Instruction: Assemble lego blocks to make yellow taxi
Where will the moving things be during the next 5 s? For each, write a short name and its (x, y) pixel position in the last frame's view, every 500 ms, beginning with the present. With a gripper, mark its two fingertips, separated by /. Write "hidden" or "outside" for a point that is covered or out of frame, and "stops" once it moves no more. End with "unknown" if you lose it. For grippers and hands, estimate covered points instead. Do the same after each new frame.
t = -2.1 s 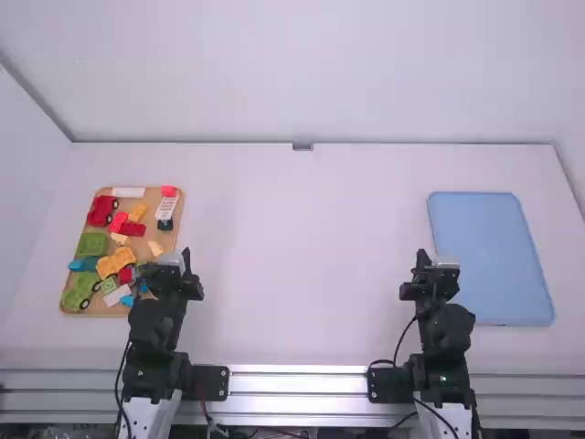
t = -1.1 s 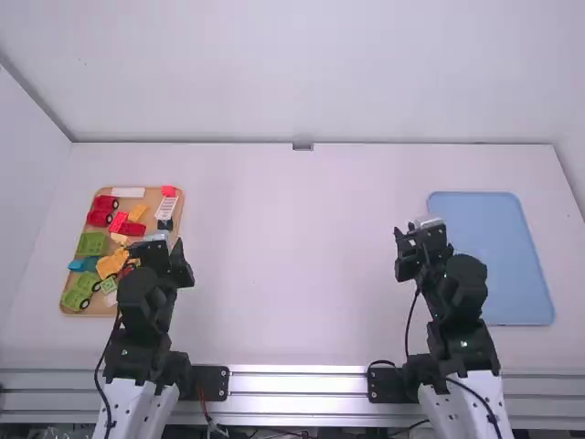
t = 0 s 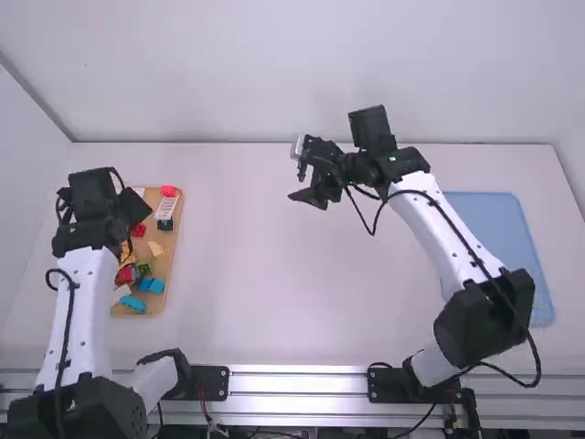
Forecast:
robot's left gripper: (102, 230)/(133, 204) (70, 242)/(101, 207) (84, 246)/(113, 217) (98, 266)/(112, 233) (98, 279)/(113, 246) (108, 270)/(116, 243) (112, 277)/(113, 251) (113, 273)/(113, 247) (113, 273)/(115, 247) (121, 274)/(121, 249) (133, 266)/(132, 241)
robot's right gripper: (289, 195)/(296, 159) (273, 181)/(282, 140) (271, 184)/(283, 145) stops

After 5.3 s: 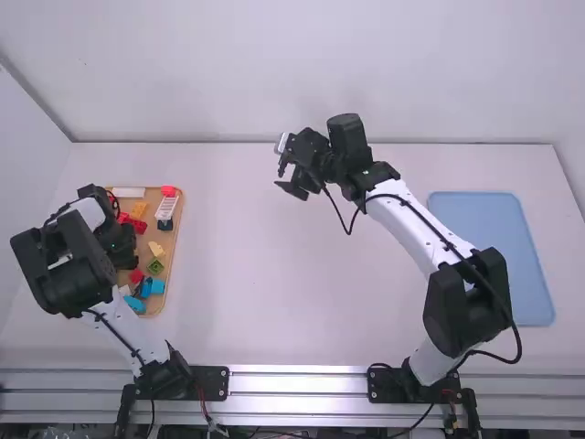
yellow wheeled car base: hidden hidden hidden hidden (197, 204) (276, 246) (297, 262) stops
robot's left gripper: (133, 268)/(131, 249) (130, 268)/(127, 249) (126, 270)/(128, 253) (118, 226)/(132, 208) (192, 216)/(213, 215) (268, 243)/(279, 258) (288, 253)/(287, 273) (275, 228)/(283, 262) (180, 181)/(217, 195) (91, 223)/(129, 197) (101, 242)/(132, 213)
robot's right gripper: (277, 181)/(289, 142) (276, 181)/(289, 142) (277, 181)/(289, 142) (275, 190)/(286, 151) (296, 209)/(299, 169) (309, 204)/(313, 167) (319, 202)/(325, 166) (315, 198)/(321, 160) (275, 195)/(282, 153) (261, 198)/(269, 159) (263, 192)/(273, 154)

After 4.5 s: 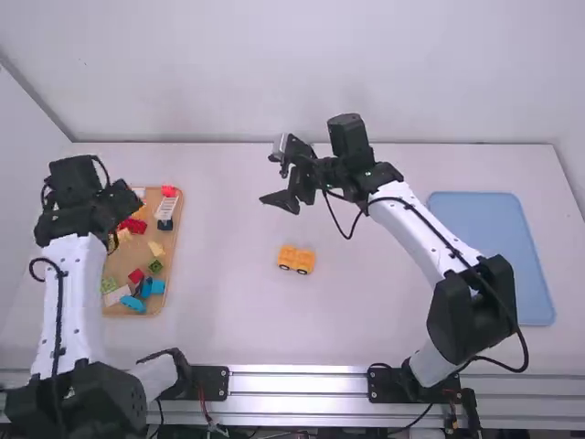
pale yellow sloped block: (156, 249) (156, 249) (156, 249) (156, 249) (156, 249) (156, 249) (158, 252) (157, 253) (157, 253) (156, 245) (174, 216)
robot's left gripper: (87, 226)/(124, 198) (102, 240)/(133, 212) (108, 233)/(139, 208) (138, 242)/(166, 222) (145, 255)/(164, 241) (148, 257)/(164, 244) (153, 259)/(165, 249) (156, 260)/(165, 254) (154, 259)/(166, 250) (157, 257)/(163, 253) (185, 195)/(192, 194)
robot's right gripper: (262, 198)/(270, 159) (263, 192)/(273, 154) (263, 198)/(271, 159) (264, 197)/(272, 159) (264, 197)/(272, 159) (264, 196)/(273, 158) (264, 196)/(273, 158) (264, 196)/(274, 158) (265, 198)/(274, 160) (265, 198)/(275, 160) (284, 192)/(296, 160)

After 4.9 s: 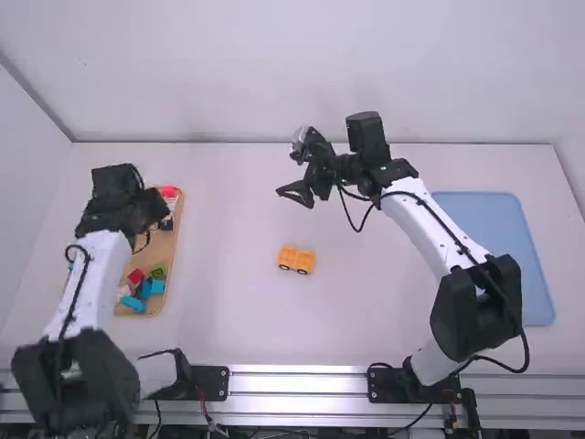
pale yellow sloped block: (152, 224) (235, 194) (260, 198) (285, 203) (305, 207) (307, 207) (309, 207) (305, 208) (295, 211) stops
robot's left gripper: (155, 204)/(162, 201) (235, 194)/(241, 197) (259, 191)/(265, 195) (290, 195)/(295, 200) (298, 198)/(303, 203) (302, 199)/(306, 205) (292, 187)/(317, 218) (284, 187)/(299, 220) (295, 206)/(297, 233) (295, 209)/(296, 227) (295, 208)/(297, 224)
robot's right gripper: (279, 190)/(291, 157) (292, 205)/(299, 172) (303, 195)/(316, 169) (299, 200)/(309, 182) (294, 206)/(303, 191) (297, 202)/(302, 196) (298, 202)/(303, 197) (308, 205)/(311, 197) (294, 215)/(293, 203) stops

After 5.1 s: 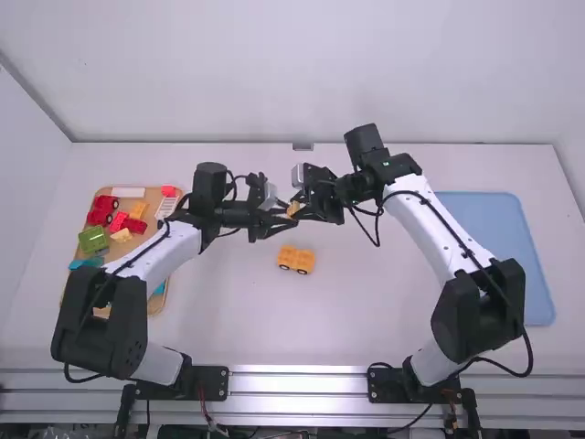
pale yellow sloped block: (294, 209) (296, 193) (297, 181) (296, 178) (296, 177) (314, 179) hidden (343, 259) (348, 262) (346, 258) (343, 256)
robot's left gripper: (295, 210)/(297, 222) (298, 199)/(300, 209) (299, 180)/(301, 190) (299, 180)/(301, 191) (300, 179)/(301, 190) (293, 167)/(304, 202) (266, 157)/(292, 182) (262, 158)/(290, 181) stops
robot's right gripper: (292, 215)/(292, 203) (293, 212)/(292, 183) (300, 192)/(298, 166) (293, 186)/(292, 169) (292, 184)/(291, 171) (299, 167)/(301, 157) (336, 224)/(345, 220) (336, 245)/(346, 246) (342, 257)/(351, 259) stops

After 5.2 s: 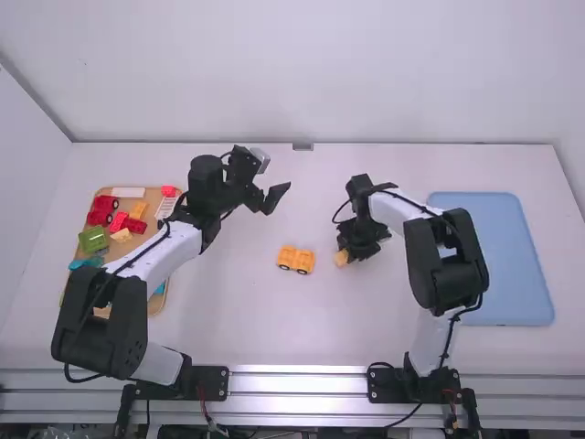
robot's left gripper: (261, 161)/(289, 184) (261, 162)/(289, 185) (261, 162)/(289, 185) (261, 163)/(289, 186) (261, 163)/(289, 186) (238, 169)/(270, 185) (250, 196)/(267, 227) (271, 221)/(272, 256) (285, 227)/(282, 263) (295, 236)/(290, 271) (298, 242)/(293, 276)
robot's right gripper: (343, 253)/(349, 260) (342, 251)/(346, 260) (346, 254)/(349, 263) (339, 245)/(349, 276) (355, 195)/(371, 229) (391, 148)/(431, 163) (352, 204)/(376, 180) (340, 251)/(347, 221) (341, 272)/(341, 251) (340, 267)/(339, 258) (332, 257)/(330, 247)

